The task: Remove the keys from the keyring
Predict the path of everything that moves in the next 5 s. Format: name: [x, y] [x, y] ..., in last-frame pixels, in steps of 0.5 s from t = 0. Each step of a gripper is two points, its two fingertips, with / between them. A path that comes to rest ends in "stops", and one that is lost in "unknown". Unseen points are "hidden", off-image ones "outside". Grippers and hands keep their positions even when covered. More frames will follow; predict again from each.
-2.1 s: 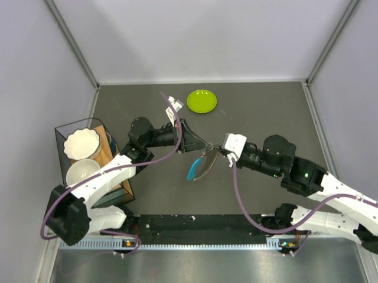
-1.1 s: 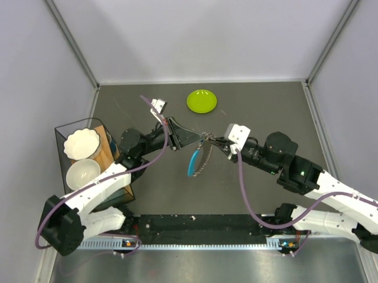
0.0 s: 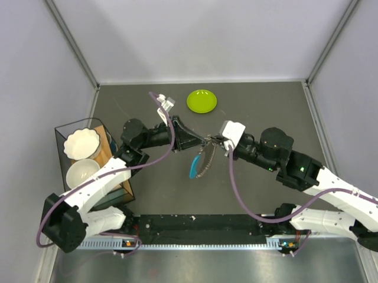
large keyring with blue handle: [203, 158] [206, 163] [204, 164] [203, 161] [206, 162] [202, 161] [198, 160] [196, 162] stops
small metal key: [208, 140] [209, 144] [209, 147] hidden hidden hidden [197, 144] [195, 144] [194, 145] stops
robot's left gripper: [206, 141]/[206, 141] [207, 146]/[207, 146] [207, 148]/[207, 148] [208, 143]/[208, 143] [209, 144]/[209, 144] [208, 146]/[208, 146] [200, 142]/[200, 142] [194, 143]/[194, 143] stops
robot's right gripper: [212, 136]/[212, 136] [211, 138]/[211, 138] [206, 138]/[206, 138] [205, 133]/[205, 132] [198, 120]/[200, 109] [198, 102]/[203, 90] [219, 132]/[224, 124] [200, 145]/[203, 140] [199, 147]/[201, 142] [199, 144]/[200, 140] [197, 143]/[198, 140]

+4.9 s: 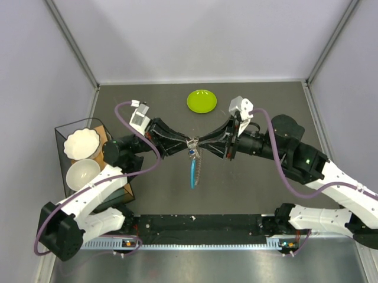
large keyring with blue handle: [196, 164] [197, 164] [197, 163] [206, 161] [202, 163] [197, 162] [199, 163] [202, 162] [201, 160] [200, 158] [199, 157]
small metal key: [192, 144] [191, 144] [193, 144] [200, 142] [199, 143] [195, 145] [195, 145] [193, 146] [195, 142] stops
robot's left gripper: [195, 142]/[195, 142] [195, 141]/[195, 141] [195, 142]/[195, 142] [193, 141]/[194, 146] [183, 126]/[188, 140] [191, 133]/[196, 145] [191, 135]/[195, 147] [191, 136]/[197, 150] [185, 136]/[191, 145] [194, 141]/[198, 146] [197, 142]/[199, 144]
robot's right gripper: [198, 143]/[199, 139] [195, 141]/[195, 141] [198, 141]/[198, 141] [207, 139]/[207, 139] [203, 143]/[203, 143] [199, 143]/[199, 143] [199, 143]/[199, 143] [199, 144]/[199, 144] [201, 140]/[201, 140] stops

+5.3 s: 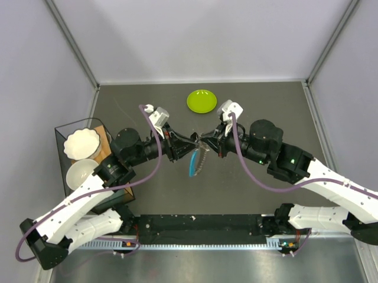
large keyring with blue handle: [198, 157] [199, 157] [200, 158] [201, 157] [199, 155] [199, 157] [199, 159] [200, 160] [201, 159] [201, 161] [203, 165]
small metal key: [196, 140] [198, 143] [200, 145] [200, 146] [201, 147] [201, 147] [201, 148] [201, 148] [202, 148] [202, 151] [202, 155]
robot's right gripper: [200, 137]/[200, 137] [202, 138]/[202, 138] [203, 141]/[203, 141] [203, 141]/[203, 141] [203, 141]/[203, 141] [204, 143]/[204, 143] stops

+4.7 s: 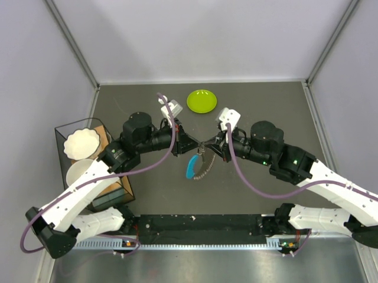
large keyring with blue handle: [201, 162] [204, 166] [204, 167] [206, 170] [206, 172] [205, 173] [203, 173] [202, 174] [205, 173] [206, 172] [208, 170]
small metal key: [202, 152] [202, 156] [201, 158] [201, 159] [201, 160] [201, 161] [200, 162] [199, 163] [200, 161] [200, 160] [203, 156]
robot's left gripper: [201, 144]/[201, 144] [202, 147]/[202, 147] [201, 148]/[201, 148] [201, 152]/[201, 152] [201, 152]/[201, 152] [200, 152]/[200, 152] [200, 154]/[200, 154] [199, 155]/[199, 155] [198, 153]/[198, 153] [199, 152]/[199, 152] [203, 151]/[203, 151]
robot's right gripper: [204, 143]/[204, 143] [207, 148]/[207, 148] [207, 148]/[207, 148] [208, 150]/[208, 150] [208, 151]/[208, 151] [207, 152]/[208, 150] [202, 155]/[204, 151] [202, 156]/[202, 156] [205, 154]/[205, 154] [205, 150]/[205, 150] [206, 146]/[206, 146]

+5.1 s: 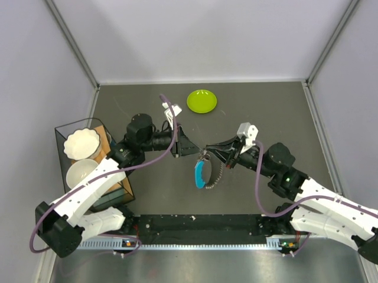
large keyring with blue handle: [209, 169] [210, 170] [205, 174] [203, 175] [203, 176] [202, 176] [202, 176] stops
small metal key: [203, 155] [205, 154] [202, 160] [200, 162] [200, 162] [199, 162] [199, 163] [199, 164] [199, 164] [197, 165] [196, 164]
robot's left gripper: [203, 151]/[203, 151] [205, 149]/[205, 149] [201, 155]/[201, 155] [199, 157]/[199, 157] [199, 157]/[199, 157] [199, 158]/[199, 158] [199, 157]/[199, 157] [199, 158]/[199, 158] [198, 159]/[198, 159] [198, 159]/[198, 159] [200, 156]/[200, 156]
robot's right gripper: [206, 145]/[206, 145] [208, 143]/[208, 143] [211, 149]/[213, 145] [202, 154]/[204, 148] [202, 161]/[203, 157] [202, 160]/[203, 156] [202, 159]/[203, 157] [202, 160]/[202, 158] [202, 162]/[203, 160] [201, 165]/[202, 163] [199, 164]/[200, 163]

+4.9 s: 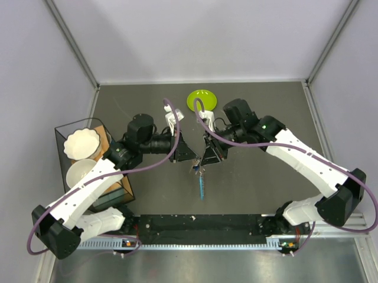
large keyring with blue handle: [201, 179] [202, 179] [200, 176] [201, 169] [205, 174] [201, 175] [200, 175] [202, 173] [206, 163] [219, 155] [233, 148]
small metal key: [196, 165] [196, 162] [197, 158] [198, 154] [199, 158] [199, 159] [198, 160] [199, 158] [197, 160] [189, 156] [181, 152]
robot's left gripper: [199, 157]/[199, 157] [198, 154]/[198, 154] [195, 150]/[195, 150] [191, 154]/[191, 154] [193, 148]/[195, 151] [199, 149]/[199, 154] [199, 154]/[199, 154] [198, 152]/[198, 152] [197, 157]/[197, 157] [192, 153]/[192, 153] [180, 141]/[180, 141]
robot's right gripper: [200, 165]/[200, 163] [200, 162]/[200, 162] [201, 157]/[201, 157] [203, 152]/[203, 152] [204, 156]/[204, 156] [203, 156]/[203, 156] [203, 157]/[203, 157] [203, 154]/[203, 154] [205, 143]/[205, 143] [208, 141]/[208, 141] [229, 135]/[229, 135]

